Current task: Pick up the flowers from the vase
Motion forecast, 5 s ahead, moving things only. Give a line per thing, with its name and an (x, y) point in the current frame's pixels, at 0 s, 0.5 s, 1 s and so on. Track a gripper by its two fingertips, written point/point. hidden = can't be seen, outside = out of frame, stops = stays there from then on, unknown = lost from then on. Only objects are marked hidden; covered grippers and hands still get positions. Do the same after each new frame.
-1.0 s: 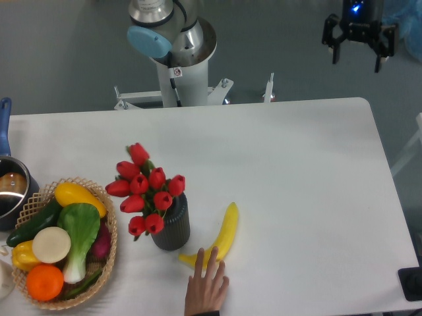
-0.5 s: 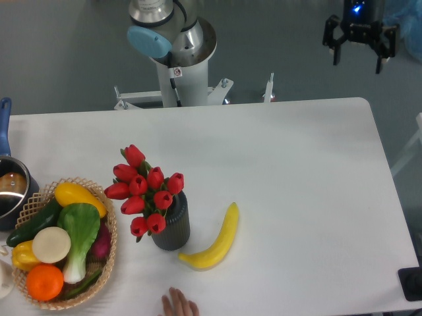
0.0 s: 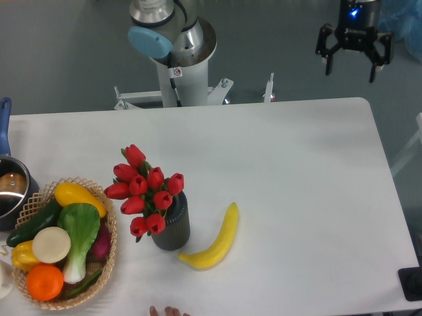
gripper: (371, 80)/(331, 74) (349, 92)/(308, 86) (323, 103)/(282, 95) (287, 134)/(248, 119) (243, 168)/(208, 146) (214, 181)/(183, 155) (196, 204)/(169, 174) (179, 209)/(154, 178) (173, 213)/(149, 181) (168, 219)/(144, 187) (164, 218)/(141, 185)

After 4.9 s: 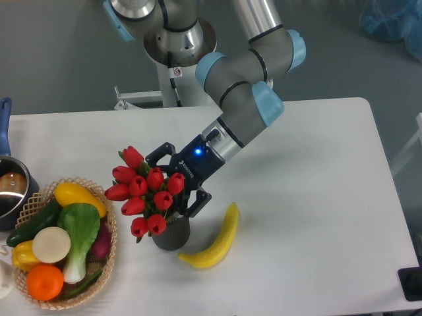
bouquet of red tulips: (148, 196) (146, 196) (146, 196) (148, 196) (149, 188) (148, 172) (141, 147) (169, 128) (261, 126) (340, 123) (371, 118)
gripper: (164, 219)/(141, 186) (158, 215)/(140, 191) (156, 214)/(142, 194) (158, 212)/(144, 194) (158, 206)/(144, 188) (156, 194)/(139, 175) (152, 173)/(133, 154) (167, 160)/(144, 140) (262, 150)/(233, 136) (354, 139)/(325, 131) (378, 136)/(350, 130)

